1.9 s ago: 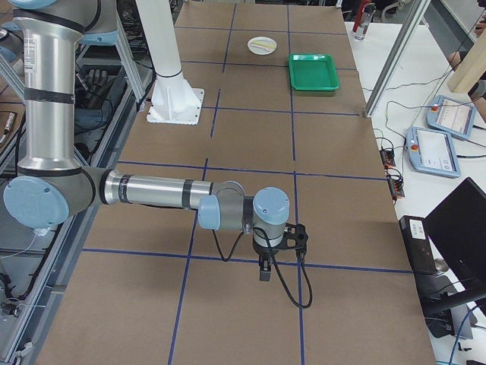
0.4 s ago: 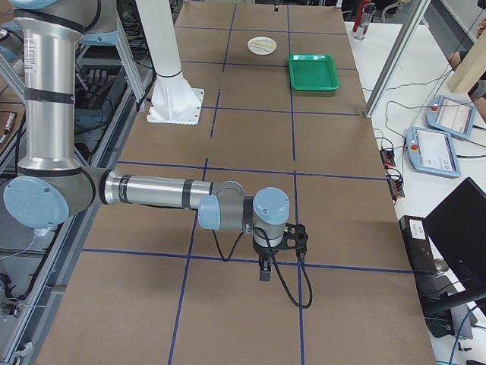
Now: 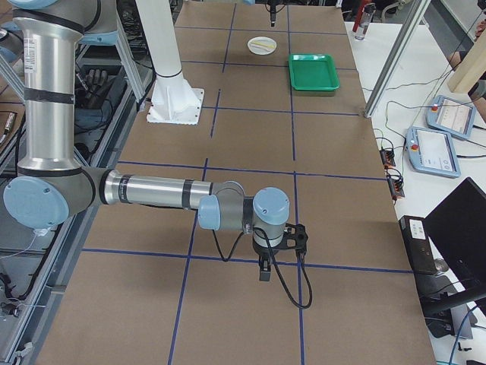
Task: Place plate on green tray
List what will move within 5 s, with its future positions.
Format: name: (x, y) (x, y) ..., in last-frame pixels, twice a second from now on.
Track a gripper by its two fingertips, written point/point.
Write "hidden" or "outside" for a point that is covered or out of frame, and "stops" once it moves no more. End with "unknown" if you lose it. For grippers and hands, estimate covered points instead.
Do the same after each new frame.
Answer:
white plate with yellow cutlery: (262, 46) (262, 46) (262, 46) (261, 45) (260, 45) (259, 44) (270, 44) (284, 44) (297, 48) (310, 59) (313, 65)
robot's left gripper: (270, 24)/(271, 30) (267, 33)/(267, 39) (264, 38)/(264, 44) (264, 40)/(264, 45) (264, 43)/(264, 44) (259, 41)/(259, 41) (257, 36)/(257, 36) (273, 36)/(273, 36) (293, 44)/(293, 44) (301, 56)/(301, 56) (303, 61)/(303, 61)

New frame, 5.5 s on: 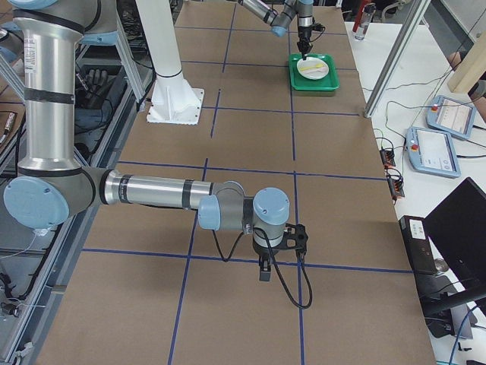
robot's left gripper: (301, 64)/(302, 64) (299, 62)/(304, 64) (299, 54)/(305, 57) (301, 32)/(304, 36) (300, 7)/(298, 12) outside/(286, 1) outside/(270, 2) stops

